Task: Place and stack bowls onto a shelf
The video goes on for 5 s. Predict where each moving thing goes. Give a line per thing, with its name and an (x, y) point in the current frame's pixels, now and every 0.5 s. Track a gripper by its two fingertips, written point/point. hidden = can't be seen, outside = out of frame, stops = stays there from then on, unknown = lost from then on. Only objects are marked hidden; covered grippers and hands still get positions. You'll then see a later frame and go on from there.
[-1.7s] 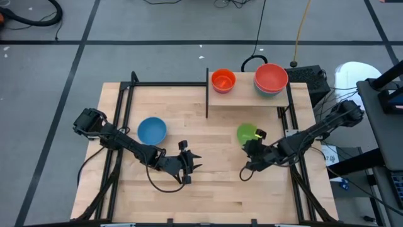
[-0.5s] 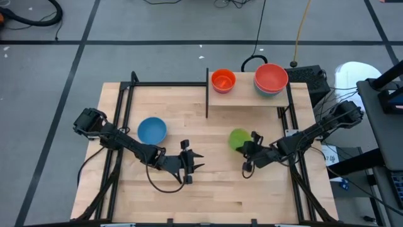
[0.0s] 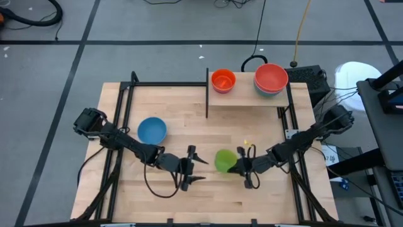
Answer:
translucent green bowl: (226, 161) (220, 179) (218, 185) (216, 188) (215, 188) (213, 186) (212, 184) (215, 173) (215, 170) (215, 160) (219, 137)
robot's left gripper: (209, 163)/(206, 177) (210, 173)/(206, 183) (211, 176)/(203, 186) (206, 182)/(200, 187) (205, 184)/(201, 186) (203, 187)/(200, 189) (202, 186)/(201, 186) (204, 183)/(204, 183) (205, 180)/(205, 180) (209, 171)/(208, 171) (213, 150)/(213, 150)
robot's right gripper: (226, 171)/(226, 171) (224, 188)/(224, 188) (227, 195)/(227, 195) (227, 194)/(227, 194) (226, 194)/(226, 194) (224, 190)/(224, 190) (222, 188)/(221, 187) (222, 181)/(215, 172) (219, 170)/(215, 159) (228, 175)/(226, 164) (227, 185)/(225, 175)

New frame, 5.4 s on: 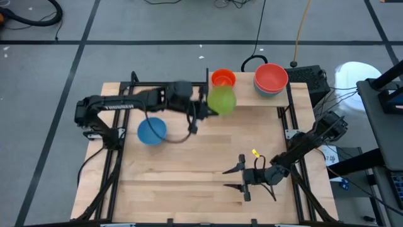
translucent green bowl: (222, 100) (225, 70) (225, 71) (224, 75) (223, 78) stops
robot's left gripper: (218, 115)/(218, 115) (224, 83)/(224, 83) (224, 83)/(224, 83) (223, 85)/(222, 86) (222, 83)/(221, 87) (220, 82)/(220, 89) (209, 106)/(208, 112) (187, 118)/(187, 124) (163, 134)/(164, 140) (155, 141)/(155, 147) (155, 144)/(155, 146)

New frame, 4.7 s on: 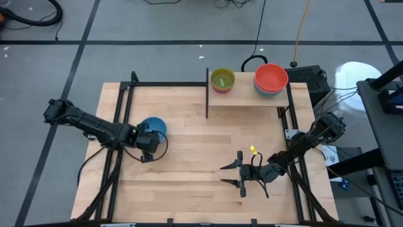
blue bowl: (152, 131) (158, 132) (172, 148) (183, 169) (188, 177) (188, 178) (190, 177) (196, 169) (202, 153) (220, 143) (240, 128)
robot's left gripper: (153, 141)/(154, 147) (158, 147)/(158, 148) (169, 155)/(169, 155) (170, 179)/(169, 179) (175, 187)/(174, 187) (175, 187)/(174, 187) (176, 184)/(175, 185) (189, 167)/(183, 175) (193, 148)/(192, 160) (194, 146)/(195, 156) (191, 151)/(192, 158)
robot's right gripper: (220, 179)/(220, 168) (220, 178)/(220, 168) (213, 173)/(213, 163) (203, 181)/(199, 171) (204, 186)/(199, 177) (201, 185)/(197, 180) (200, 183)/(199, 182) (200, 182)/(200, 182) (201, 166)/(201, 166) (217, 156)/(217, 156) (235, 146)/(235, 146)

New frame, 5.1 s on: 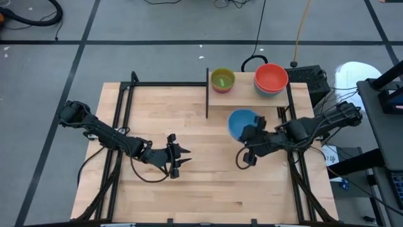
blue bowl: (244, 125) (257, 102) (271, 78) (277, 66) (272, 71) (272, 74) stops
robot's left gripper: (191, 152)/(192, 158) (192, 153)/(192, 157) (192, 153)/(192, 157) (192, 153)/(192, 157) (191, 153)/(192, 157) (191, 153)/(192, 157) (191, 153)/(192, 157) (191, 153)/(192, 157) (193, 153)/(194, 157) (195, 151)/(195, 151) (189, 145)/(189, 145)
robot's right gripper: (238, 140)/(238, 140) (246, 111)/(246, 111) (261, 84)/(262, 84) (264, 74)/(264, 74) (260, 78)/(260, 78) (259, 80)/(259, 79) (258, 78)/(262, 75) (252, 80)/(254, 78) (238, 99)/(238, 99) (231, 125)/(231, 125) (233, 145)/(233, 145)

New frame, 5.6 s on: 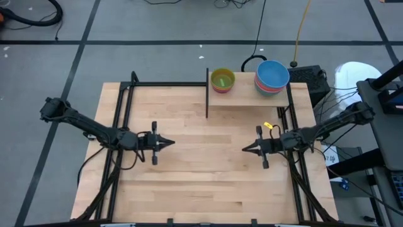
robot's left gripper: (175, 142)/(175, 143) (170, 137)/(170, 138) (169, 136)/(169, 137) (169, 134)/(169, 135) stops
robot's right gripper: (242, 149)/(242, 149) (247, 150)/(247, 150) (251, 151)/(251, 151) (252, 152)/(252, 152) (259, 148)/(259, 148) (257, 148)/(257, 148) (254, 139)/(254, 139) stops

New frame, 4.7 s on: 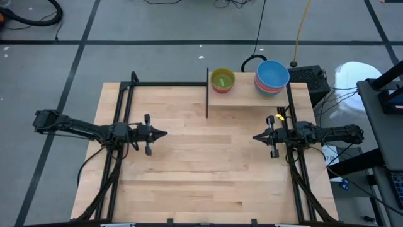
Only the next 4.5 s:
robot's left gripper: (168, 133)/(168, 134) (164, 133)/(164, 133) (159, 131)/(159, 131) stops

